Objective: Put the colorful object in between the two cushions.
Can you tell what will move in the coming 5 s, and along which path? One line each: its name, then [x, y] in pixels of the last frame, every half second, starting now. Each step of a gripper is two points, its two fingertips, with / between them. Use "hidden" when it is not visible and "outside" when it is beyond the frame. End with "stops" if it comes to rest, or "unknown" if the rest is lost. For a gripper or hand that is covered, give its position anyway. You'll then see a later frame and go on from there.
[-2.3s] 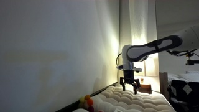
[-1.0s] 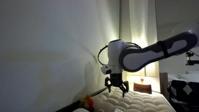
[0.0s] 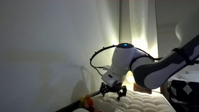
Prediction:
colorful felt ball garland: [90, 105] [90, 105] [90, 105] [90, 105] [90, 105] [90, 105] [91, 105] [95, 110] [95, 111] stops
gripper: [104, 97]/[117, 99] [106, 98]/[120, 100] [116, 101]/[132, 102] outside outside outside outside outside/[152, 111] [136, 108]/[151, 108] [135, 109]/[151, 109] [132, 108]/[147, 107]

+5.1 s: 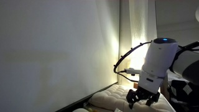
gripper: [131, 107]/[146, 107] [131, 107]/[146, 106] [130, 109]/[146, 109] outside outside outside outside outside [105, 101]/[123, 106] [103, 96]/[120, 102] [104, 106]/[120, 111]

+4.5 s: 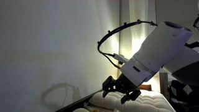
gripper: [104, 96]/[120, 102] [103, 106]/[120, 111] [92, 108]/[108, 110] [84, 106]/[101, 108] [93, 110]/outside outside outside outside outside outside outside

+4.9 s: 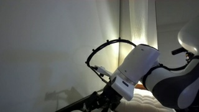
colorful felt ball garland: hidden hidden hidden hidden hidden hidden hidden hidden [77, 109] [75, 99] [77, 97]
gripper: outside outside outside outside outside outside outside outside [70, 99]/[74, 100] [73, 77]/[76, 78] [81, 79]/[84, 80]

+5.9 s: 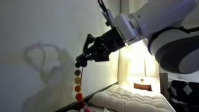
colorful felt ball garland: [79, 91] [98, 83] [109, 84] [114, 88] [108, 91] [99, 91] [113, 88] [127, 85] [129, 85] [129, 85] [128, 89]
gripper: [80, 58]/[83, 60] [95, 38]/[97, 41] [107, 43]/[108, 45] [110, 49]/[111, 51] [106, 54]/[108, 56] [101, 44]/[103, 46] [116, 42]/[117, 44] [124, 42]/[125, 43] [123, 44]/[124, 46] [123, 45]/[124, 47] [122, 44]/[125, 50]

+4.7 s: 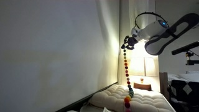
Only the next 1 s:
colorful felt ball garland: [129, 86] [128, 91] [127, 94]

